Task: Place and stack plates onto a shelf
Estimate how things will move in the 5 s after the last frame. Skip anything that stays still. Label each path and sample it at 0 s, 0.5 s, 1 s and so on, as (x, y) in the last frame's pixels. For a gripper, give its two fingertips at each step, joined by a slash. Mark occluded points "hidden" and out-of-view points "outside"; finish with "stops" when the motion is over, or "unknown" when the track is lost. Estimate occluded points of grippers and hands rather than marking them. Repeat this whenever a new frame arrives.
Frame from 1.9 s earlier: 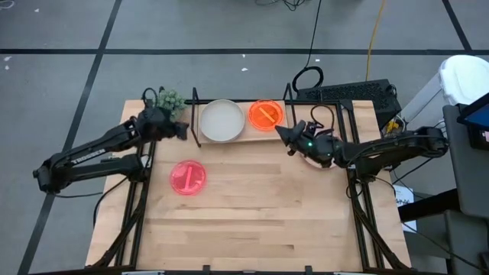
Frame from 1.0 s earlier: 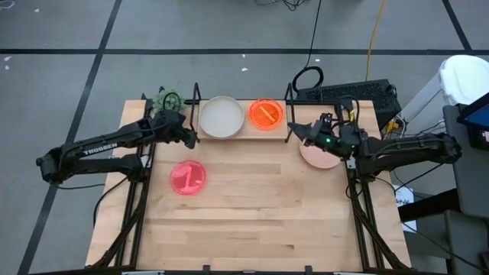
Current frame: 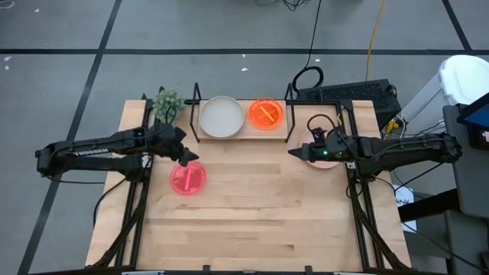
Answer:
pale pink plate: (320, 148) (320, 148) (320, 148) (320, 148) (321, 148) (319, 147) (317, 147) (323, 137) (329, 128) (331, 116) (322, 106)
robot's left gripper: (197, 156)/(199, 157) (196, 170)/(198, 172) stops
robot's right gripper: (288, 151)/(288, 151) (297, 160)/(297, 160) (301, 159)/(303, 151) (305, 163)/(307, 157) (307, 164)/(309, 160) (309, 164)/(310, 163) (307, 163)/(307, 163) (310, 156)/(310, 156) (315, 145)/(315, 145) (318, 133)/(318, 133) (309, 126)/(309, 126)

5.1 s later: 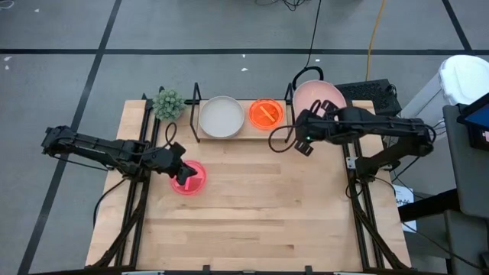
pale pink plate: (319, 105) (295, 102) (265, 116) (247, 126) (245, 126) (243, 125) (242, 123) (238, 112) (226, 104) (213, 107) (220, 127)
robot's left gripper: (196, 171)/(198, 173) (207, 164)/(208, 166) (210, 132)/(213, 134) (216, 116)/(226, 113) (221, 115)/(226, 115) (223, 114)/(224, 114) (223, 112)/(224, 112) (218, 102)/(218, 102) (204, 96)/(204, 96) (187, 102)/(188, 102) (200, 134)/(200, 133)
robot's right gripper: (306, 125)/(306, 125) (289, 126)/(289, 126) (268, 143)/(268, 143) (254, 152)/(254, 152) (253, 151)/(253, 151) (248, 150)/(248, 149) (245, 159)/(244, 151) (229, 153)/(230, 142) (248, 132)/(252, 121) (264, 122)/(269, 112) (266, 112)/(271, 103)

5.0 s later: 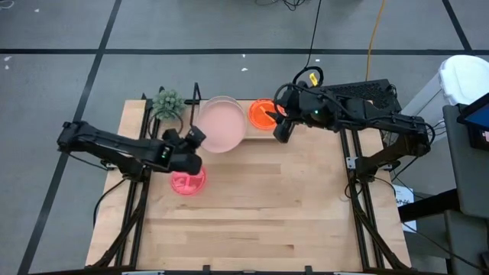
pale pink plate: (220, 127) (228, 125) (228, 125) (227, 120) (225, 116) stops
robot's left gripper: (200, 134)/(200, 133) (210, 135)/(210, 134) (210, 135)/(211, 134) (209, 129)/(210, 128) (208, 127)/(208, 126) (208, 127)/(209, 124) (211, 131)/(213, 126) (215, 136)/(218, 131) (216, 144)/(220, 142) (192, 174)/(198, 175) (177, 180)/(185, 181)
robot's right gripper: (266, 112)/(271, 103) (276, 112)/(281, 103) (282, 109)/(287, 100) (282, 104)/(285, 93) (285, 97)/(288, 87) (285, 97)/(289, 87) (285, 98)/(288, 88) (285, 98)/(288, 88) (283, 104)/(285, 95) (273, 116)/(275, 110) (264, 147)/(267, 141)

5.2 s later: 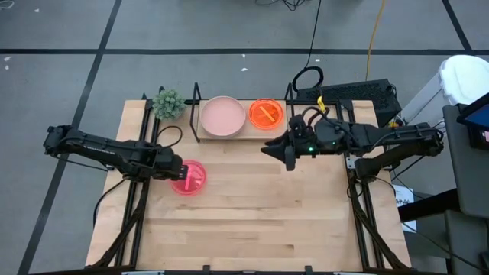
translucent hot pink plate: (188, 177) (188, 177) (188, 177) (188, 177) (189, 177) (193, 176) (200, 170) (212, 162) (224, 148) (230, 137) (236, 137)
robot's left gripper: (171, 177)/(179, 178) (173, 173)/(181, 174) (173, 162)/(180, 164) (176, 165)/(183, 168) (178, 166)/(183, 168) (181, 167)/(182, 167) (184, 166)/(184, 166) (194, 159)/(194, 159) (210, 150)/(210, 150) (213, 138)/(213, 138) (221, 138)/(221, 138)
robot's right gripper: (262, 148)/(264, 143) (262, 150)/(264, 145) (262, 151)/(265, 145) (262, 151)/(265, 145) (263, 151)/(265, 146) (263, 151)/(265, 146) (263, 152)/(266, 147) (264, 155)/(268, 152) (256, 156)/(260, 152) (255, 148)/(259, 142) (257, 148)/(260, 145)

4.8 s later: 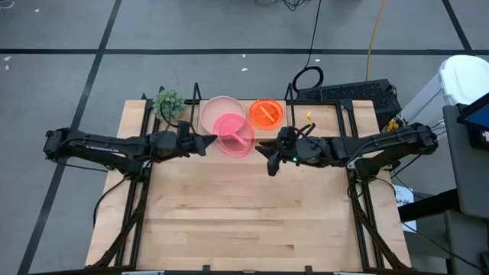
translucent hot pink plate: (234, 135) (240, 141) (242, 142) (244, 143) (246, 144) (252, 143) (258, 140) (263, 125) (265, 115) (266, 111) (268, 110)
robot's left gripper: (217, 136)/(217, 136) (223, 140)/(223, 140) (224, 141)/(224, 141) (225, 144)/(225, 144) (226, 149)/(228, 151) (218, 139)/(223, 146) (206, 128)/(213, 136) (204, 124)/(211, 132) stops
robot's right gripper: (256, 147)/(258, 143) (259, 150)/(261, 148) (259, 146)/(262, 144) (262, 141)/(262, 141) (262, 139)/(262, 139) (266, 139)/(266, 139) (274, 143)/(274, 143) (272, 137)/(272, 137) (276, 128)/(276, 128) (271, 128)/(271, 128) (277, 121)/(277, 121)

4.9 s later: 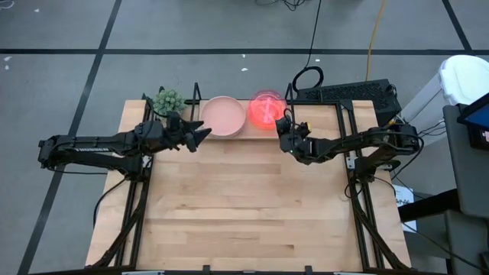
robot's left gripper: (204, 122)/(212, 129) (205, 122)/(212, 130) (204, 123)/(212, 131) (204, 124)/(212, 132) (204, 124)/(212, 131) (204, 124)/(211, 131) (206, 128)/(213, 135) (208, 132)/(213, 140) (211, 137)/(213, 144) (211, 139)/(211, 142) (210, 131)/(210, 134)
robot's right gripper: (276, 122)/(276, 122) (277, 122)/(277, 122) (272, 125)/(272, 125) (273, 124)/(273, 124) (273, 122)/(274, 126) (271, 117)/(271, 125) (274, 116)/(276, 125) (268, 115)/(272, 121) (267, 122)/(269, 122) (268, 130)/(268, 129) (272, 139)/(272, 139)

